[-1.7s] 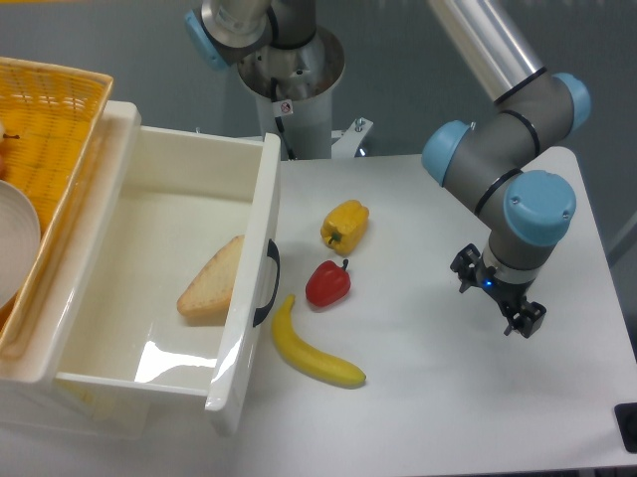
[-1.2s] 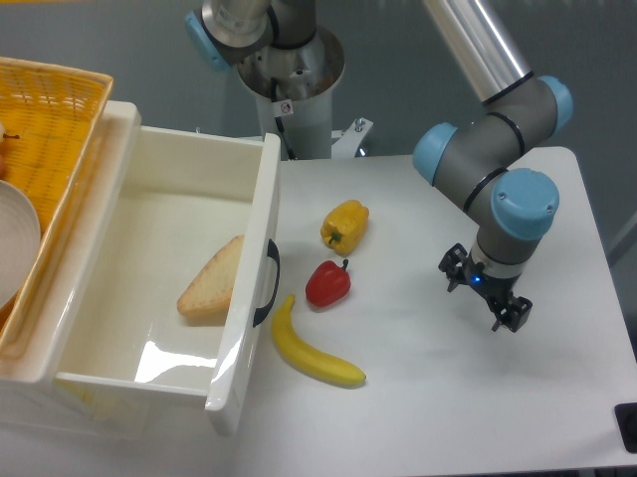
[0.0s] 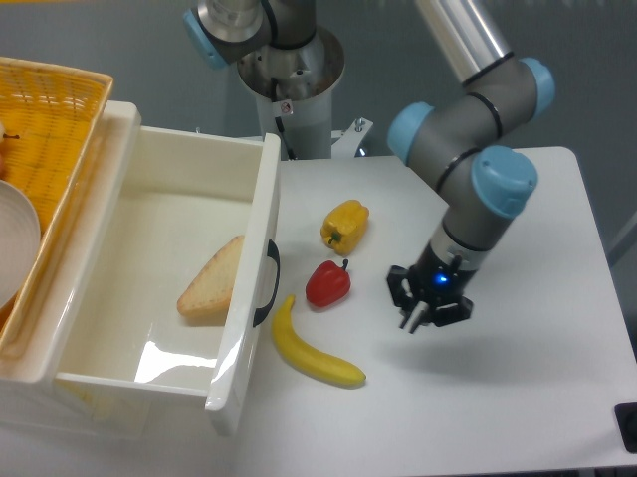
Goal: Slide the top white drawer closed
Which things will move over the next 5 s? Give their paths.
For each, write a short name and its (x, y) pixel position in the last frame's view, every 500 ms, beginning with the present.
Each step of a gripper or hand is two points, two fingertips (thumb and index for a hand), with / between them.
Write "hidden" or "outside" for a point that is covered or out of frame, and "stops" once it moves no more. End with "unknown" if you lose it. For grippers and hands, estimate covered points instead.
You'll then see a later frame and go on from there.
white drawer with black handle: (167, 273) (167, 273) (167, 273) (167, 273) (167, 273) (167, 273) (164, 272) (157, 269) (146, 267) (132, 266) (117, 265)
triangular bread slice: (214, 282) (214, 282) (214, 282) (214, 282) (214, 282) (214, 282) (212, 281) (204, 277) (193, 275) (179, 274) (163, 273)
gripper: (414, 329)/(402, 323) (371, 313)/(359, 307) (338, 306)/(328, 302) (323, 299)/(320, 297) (306, 296)/(303, 295) (285, 296)/(283, 295) (278, 290)/(277, 289) (270, 283)/(268, 283) (260, 279)/(259, 279) (248, 278)/(247, 277) (233, 276)/(232, 275)

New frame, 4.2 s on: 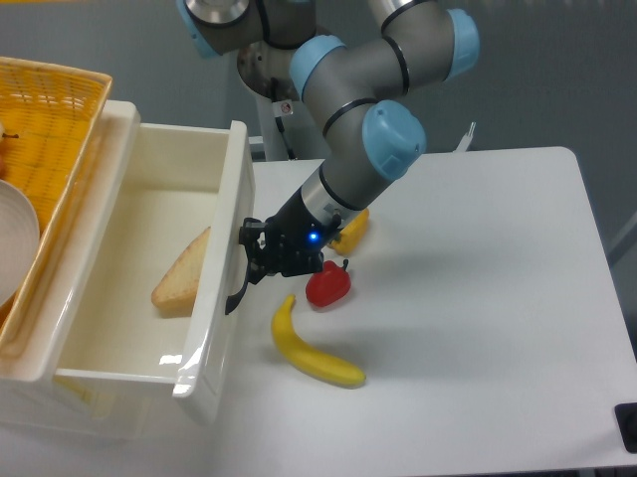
white drawer with black handle: (140, 266) (125, 265) (110, 264) (96, 263) (85, 262) (73, 262) (60, 262) (46, 265) stops
triangular bread slice: (188, 274) (172, 273) (156, 273) (142, 272) (129, 270) (116, 270) hidden hidden hidden hidden hidden
gripper: (254, 279)/(253, 278) (243, 277)/(242, 276) (225, 274)/(223, 273) (204, 272)/(203, 271) (194, 271)/(193, 270) (182, 268)/(180, 267) (171, 266)/(169, 265) (149, 273)/(147, 272) (156, 282)/(145, 277) (244, 299)/(215, 286) (355, 298)/(323, 287)

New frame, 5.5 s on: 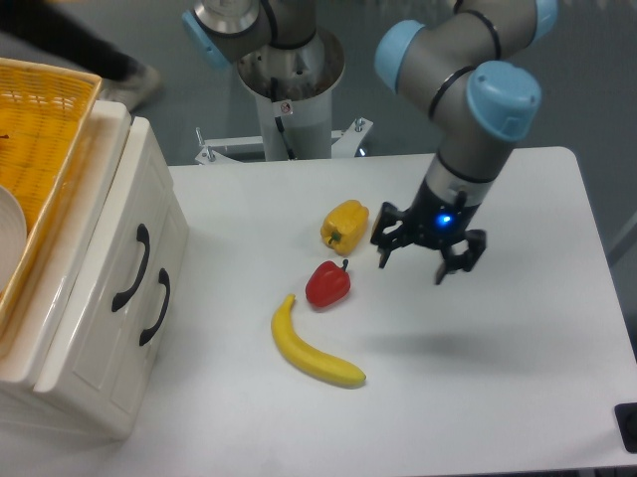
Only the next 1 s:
human hand: outside (145, 279)/(171, 258) (145, 264)/(159, 236)
gripper: (438, 279)/(381, 262) (505, 264)/(453, 243) (564, 263)/(515, 235)

